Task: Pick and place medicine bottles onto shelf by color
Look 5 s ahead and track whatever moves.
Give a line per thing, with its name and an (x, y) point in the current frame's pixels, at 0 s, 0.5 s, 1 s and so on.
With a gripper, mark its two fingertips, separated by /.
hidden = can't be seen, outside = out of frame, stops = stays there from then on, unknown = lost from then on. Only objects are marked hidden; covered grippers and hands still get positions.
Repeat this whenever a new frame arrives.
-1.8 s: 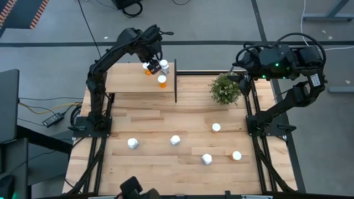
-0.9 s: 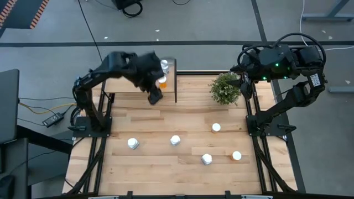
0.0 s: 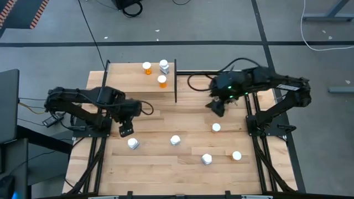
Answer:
white medicine bottle: (175, 140) (175, 140) (175, 140) hidden hidden hidden hidden (158, 118) (148, 94) (146, 85) (143, 85)
robot's left gripper: (126, 120)/(129, 130) (123, 113)/(126, 122) (120, 99)/(125, 107) (121, 100)/(126, 106) stops
robot's right gripper: (205, 107)/(209, 97) (180, 131)/(182, 120) (172, 142)/(173, 131) (174, 145)/(175, 133) (176, 146)/(175, 136) (175, 145)/(175, 137) (171, 141)/(171, 133) (159, 121)/(161, 114) (149, 95)/(152, 89) (148, 85)/(151, 79) (145, 87)/(148, 81)

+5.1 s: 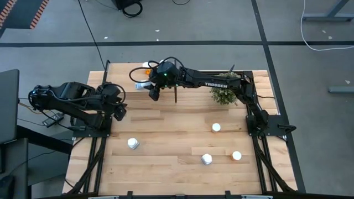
robot's left gripper: (122, 100)/(127, 105) (124, 100)/(129, 105) (124, 100)/(129, 105) (124, 97)/(129, 102) (135, 97)/(140, 104) (143, 96)/(145, 101) (144, 98)/(144, 99) (145, 95)/(145, 95) (146, 91)/(146, 91) (148, 86)/(148, 86) (141, 95)/(142, 96)
robot's right gripper: (145, 86)/(147, 80) (144, 84)/(147, 77) (144, 83)/(148, 75) (141, 79)/(145, 71) (162, 71)/(166, 62) (175, 72)/(179, 63) (176, 72)/(180, 62) (177, 69)/(181, 60) (177, 68)/(181, 59) (177, 68)/(182, 59) (179, 64)/(185, 56)

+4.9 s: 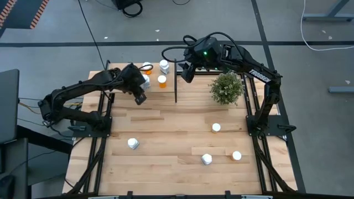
white medicine bottle: (133, 144) (133, 144) (133, 144) hidden hidden hidden (133, 144) (133, 144) (132, 143) (132, 142) (131, 131)
robot's left gripper: (144, 91)/(144, 92) (135, 109)/(138, 114) (125, 125)/(131, 135) (122, 133)/(131, 142) (129, 139)/(138, 148) (127, 142)/(135, 150) (129, 138)/(136, 146) (129, 138)/(136, 145) (130, 139)/(136, 145) (133, 138)/(137, 143) (130, 127)/(134, 133)
robot's right gripper: (179, 64)/(184, 56) (193, 70)/(199, 63) (194, 89)/(200, 81) (192, 96)/(197, 88) stops

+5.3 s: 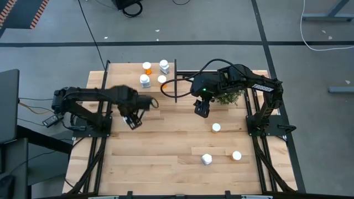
white medicine bottle: (127, 117) hidden hidden (116, 80) stops
robot's left gripper: (127, 114)/(131, 120) (129, 88)/(133, 94) (122, 82)/(125, 88) (115, 78)/(119, 83) (110, 76)/(116, 80) (109, 77)/(118, 81) (113, 70)/(124, 75) (140, 76)/(148, 83) (160, 102)/(168, 111) (166, 117)/(173, 127) (177, 121)/(180, 133)
robot's right gripper: (194, 105)/(197, 96) (196, 101)/(200, 92) (197, 94)/(201, 85) (196, 94)/(201, 84) (196, 94)/(201, 85) (196, 94)/(201, 84) (197, 93)/(201, 84) (197, 94)/(201, 84) (202, 122)/(204, 113) (216, 154)/(215, 144) (216, 164)/(220, 155)

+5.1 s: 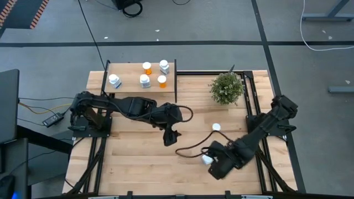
robot's left gripper: (178, 122)/(181, 135) (183, 127)/(183, 141) (195, 131)/(197, 144) (202, 142)/(201, 156) (207, 148)/(205, 163) (210, 153)/(207, 168) (210, 150)/(207, 164) (209, 152)/(207, 165) (209, 153)/(208, 163) stops
robot's right gripper: (215, 166)/(220, 158) (221, 155)/(228, 149) (234, 151)/(239, 145) (236, 157)/(242, 147) (235, 157)/(242, 148) (235, 155)/(242, 146) stops

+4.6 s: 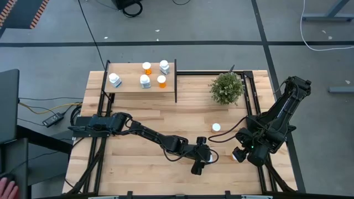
white medicine bottle: (208, 159) (206, 158) hidden hidden hidden (150, 72) (133, 58) (131, 66) stops
robot's left gripper: (211, 154)/(210, 163) (209, 154)/(208, 162) (199, 145)/(198, 153) (192, 121)/(193, 129) (174, 92)/(177, 100) (152, 68)/(156, 75) (131, 53)/(137, 58) (130, 57)/(136, 60) (132, 61)/(139, 64) (130, 62)/(137, 65) (129, 63)/(136, 66)
robot's right gripper: (234, 154)/(242, 147) (233, 153)/(241, 146) (231, 151)/(239, 144) (228, 148)/(236, 141) (226, 146)/(234, 139) stops

